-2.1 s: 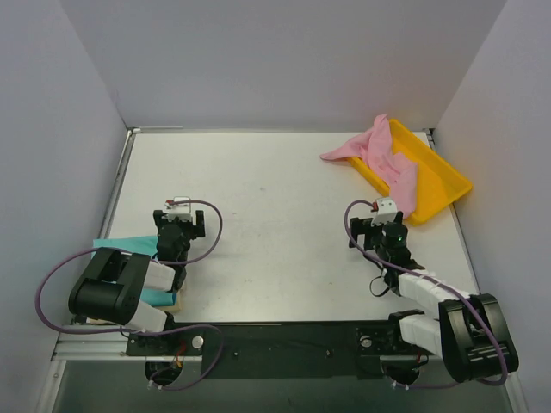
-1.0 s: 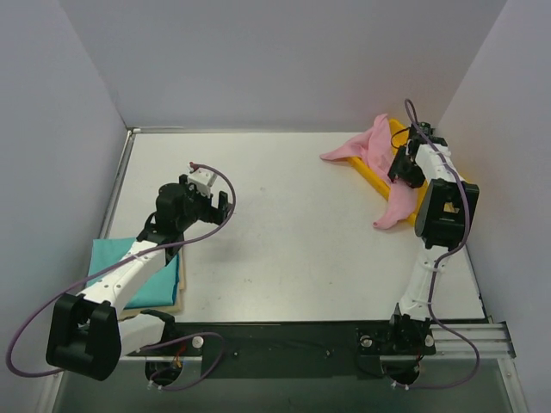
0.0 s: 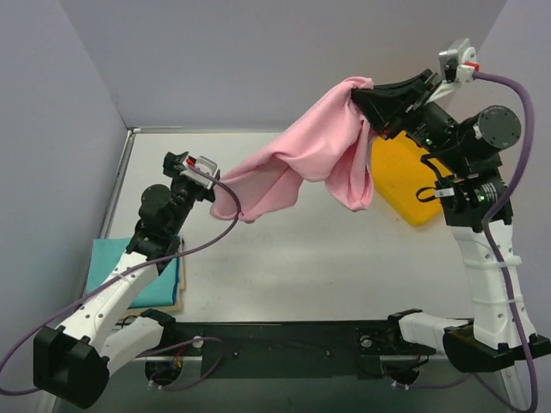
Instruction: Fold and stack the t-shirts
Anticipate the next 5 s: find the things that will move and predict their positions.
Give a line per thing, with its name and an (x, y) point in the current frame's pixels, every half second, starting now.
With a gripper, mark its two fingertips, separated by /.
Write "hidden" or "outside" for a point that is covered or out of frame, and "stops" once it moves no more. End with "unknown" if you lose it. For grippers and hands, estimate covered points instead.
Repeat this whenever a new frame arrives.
pink t-shirt: (312, 155) (291, 220) (291, 215) (291, 213) (306, 186) (322, 165) (301, 205) (303, 240) (303, 241) (299, 218) (300, 167)
robot's left gripper: (189, 152)/(218, 168) (195, 175)/(221, 193) (256, 244)/(258, 269) (280, 264)/(277, 276) (249, 187)/(249, 187) (172, 97)/(172, 97) (209, 163)/(209, 163) (229, 202)/(229, 202) (228, 203)/(228, 203) (214, 177)/(214, 177) (171, 87)/(171, 87)
robot's right gripper: (349, 88)/(352, 86) (314, 175)/(333, 178) (343, 210)/(364, 209) (364, 221)/(371, 221) (372, 169)/(375, 170) (416, 123)/(418, 124) (367, 164)/(370, 166) (354, 213)/(374, 220) (333, 258)/(347, 260) (348, 229)/(351, 230) (422, 138)/(426, 137)

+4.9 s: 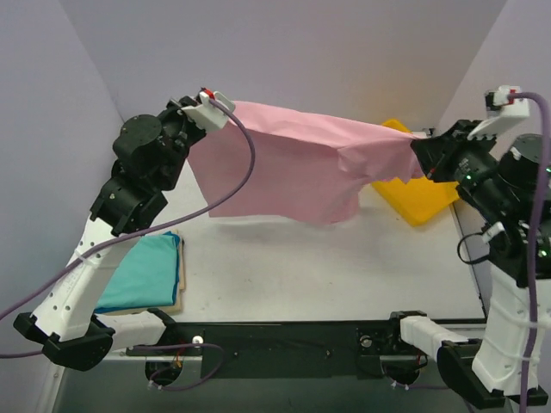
pink t-shirt: (294, 162) (314, 182) (293, 148) (286, 130) (286, 205) (286, 230) (286, 235) (286, 235) (286, 234) (293, 246) (295, 242)
robot's left gripper: (184, 99)/(184, 99) (168, 93)/(168, 93) (202, 78)/(202, 78) (168, 53)/(168, 53) (193, 216)/(193, 216) (186, 264)/(186, 264) (193, 267)/(193, 267) (197, 265)/(197, 265) (195, 258)/(195, 258) (199, 268)/(199, 268) (209, 250)/(209, 250)
robot's right gripper: (412, 139)/(415, 139) (419, 148)/(423, 147) (371, 88)/(373, 88) (387, 82)/(389, 84) (339, 252)/(341, 253) (348, 284)/(351, 286) (344, 292)/(362, 297) (340, 319)/(353, 322) (336, 310)/(339, 311) (358, 311)/(361, 312) (362, 278)/(365, 280)

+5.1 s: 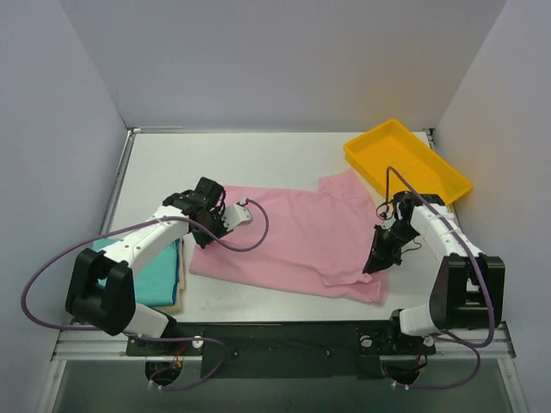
robot's left gripper: (210, 242)/(210, 242) (206, 236)/(206, 236) (203, 233)/(206, 239) (211, 240)/(213, 246) (205, 270)/(205, 270) (211, 281)/(211, 284) (209, 270)/(209, 281) stops
robot's right gripper: (363, 272)/(366, 273) (361, 248)/(364, 249) (359, 237)/(371, 241) (370, 261)/(386, 270) (377, 287)/(380, 289) (384, 276)/(394, 289) (361, 249)/(364, 250) (345, 259)/(348, 259) (335, 262)/(337, 261) (326, 265)/(328, 264) (331, 234)/(333, 232)

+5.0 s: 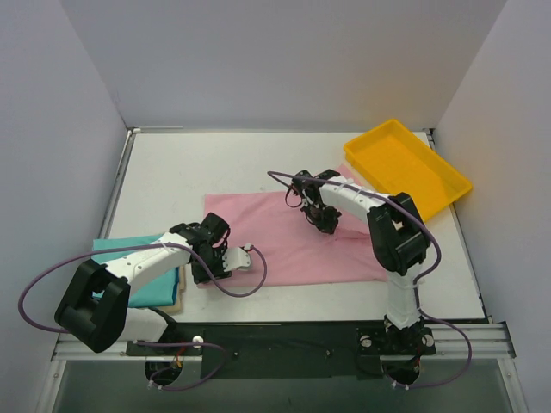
pink t-shirt: (300, 236) (300, 235) (300, 235) (300, 235) (300, 235) (300, 235) (300, 235) (300, 235) (296, 240) (294, 254) (294, 255)
robot's left gripper: (206, 271)/(207, 282) (205, 271)/(206, 281) (205, 271)/(206, 282) (207, 263)/(209, 274) (210, 196)/(218, 203) (202, 189)/(209, 194) (209, 193)/(214, 199) (210, 203)/(210, 203) (205, 208)/(205, 208) (200, 247)/(200, 247) (204, 200)/(204, 200)
robot's right gripper: (331, 233)/(333, 231) (333, 206)/(336, 205) (334, 241)/(336, 241) (316, 232)/(318, 231) (338, 162)/(354, 160) (346, 183)/(360, 179) (356, 187)/(359, 186) (353, 190)/(355, 190) (361, 198)/(364, 198) (366, 255)/(369, 256) (371, 226)/(374, 227)

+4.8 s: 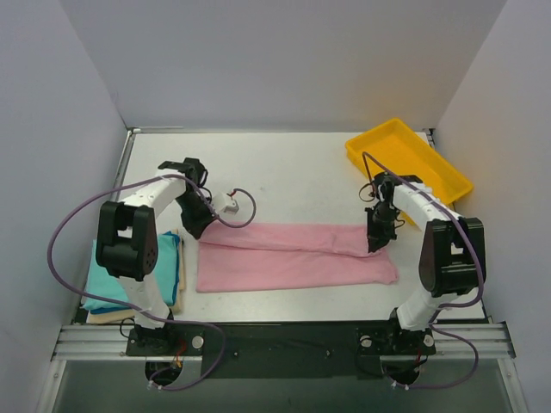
pink t-shirt: (294, 256) (294, 254) (294, 255) (294, 256) (294, 256) (296, 247) (296, 245) (294, 256) stops
robot's left gripper: (199, 237)/(199, 237) (204, 203)/(204, 203) (198, 239)/(199, 255) (210, 229)/(211, 243) (210, 241)/(210, 247) (211, 227)/(211, 227) (208, 206)/(208, 206) (207, 246)/(207, 246) (206, 249)/(208, 257) (218, 233)/(218, 233) (209, 252)/(209, 252)
robot's right gripper: (369, 251)/(372, 252) (373, 224)/(376, 225) (370, 256)/(373, 256) (370, 255)/(373, 256) (371, 256)/(373, 257) (372, 239)/(375, 239) (373, 202)/(376, 202) (374, 252)/(376, 253) (374, 254)/(381, 255) (367, 235)/(369, 235) (376, 253)/(379, 254)

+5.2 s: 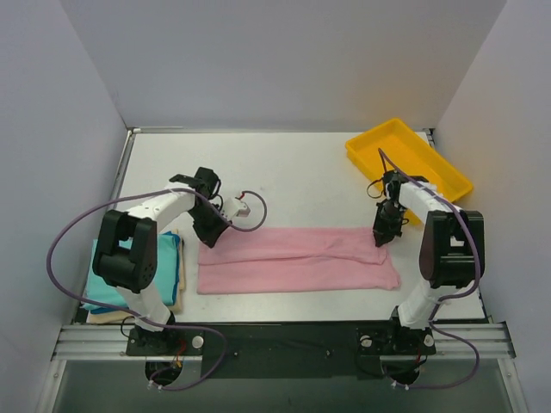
pink t-shirt: (295, 260) (294, 259) (291, 257) (291, 257) (290, 252) (281, 237) (277, 236) (279, 238) (283, 231) (288, 222) (288, 222)
robot's left gripper: (213, 245)/(214, 246) (216, 230)/(218, 232) (209, 236)/(211, 238) (209, 233)/(211, 235) (211, 229)/(213, 231) (205, 243)/(206, 245) (223, 276)/(223, 279) (215, 274)/(215, 279) (210, 272)/(211, 277) (216, 265)/(217, 272) (242, 244)/(242, 244)
robot's right gripper: (377, 245)/(380, 246) (370, 231)/(373, 231) (328, 184)/(330, 184) (374, 226)/(377, 226) (377, 253)/(380, 253) (336, 181)/(338, 181) (331, 164)/(333, 165) (340, 165)/(350, 167) (340, 171)/(342, 172) (322, 147)/(326, 148) (308, 140)/(328, 142)

